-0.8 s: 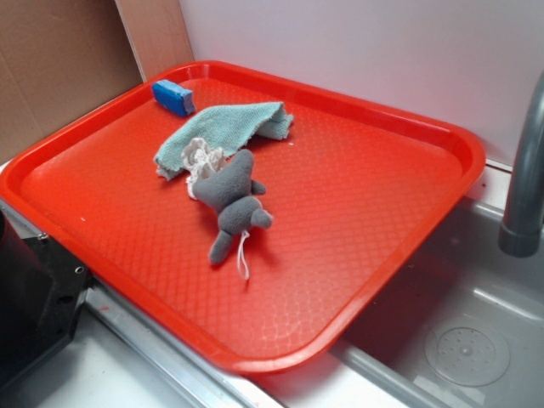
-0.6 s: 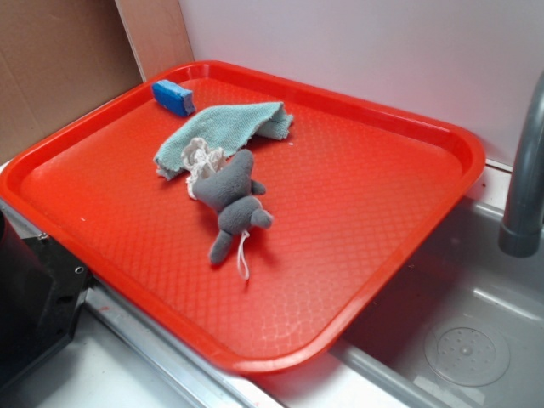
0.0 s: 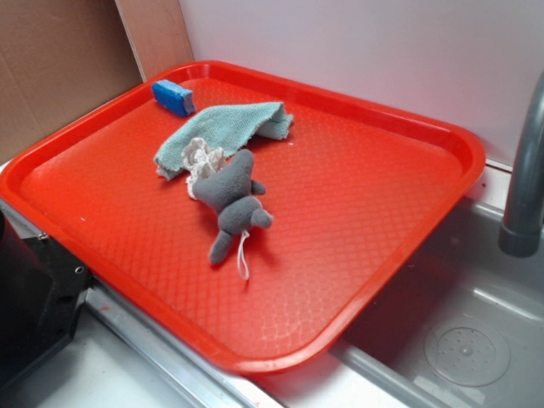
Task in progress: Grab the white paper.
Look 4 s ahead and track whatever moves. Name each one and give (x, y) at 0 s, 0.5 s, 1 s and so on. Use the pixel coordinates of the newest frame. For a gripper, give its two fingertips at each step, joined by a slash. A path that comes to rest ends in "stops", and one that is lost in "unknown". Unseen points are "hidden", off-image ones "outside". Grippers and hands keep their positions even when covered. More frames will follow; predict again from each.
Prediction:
crumpled white paper: (205, 166) (205, 166) (205, 166) (205, 167) (207, 170) (212, 170) (218, 163) (200, 126) (181, 94)
robot's right gripper: outside (54, 47)/(131, 15) (119, 118)/(191, 88) (161, 167)/(228, 138) (177, 190)/(241, 167) (190, 181)/(237, 163) (207, 171)/(228, 164) (195, 111)/(215, 109) (133, 27)/(149, 28)

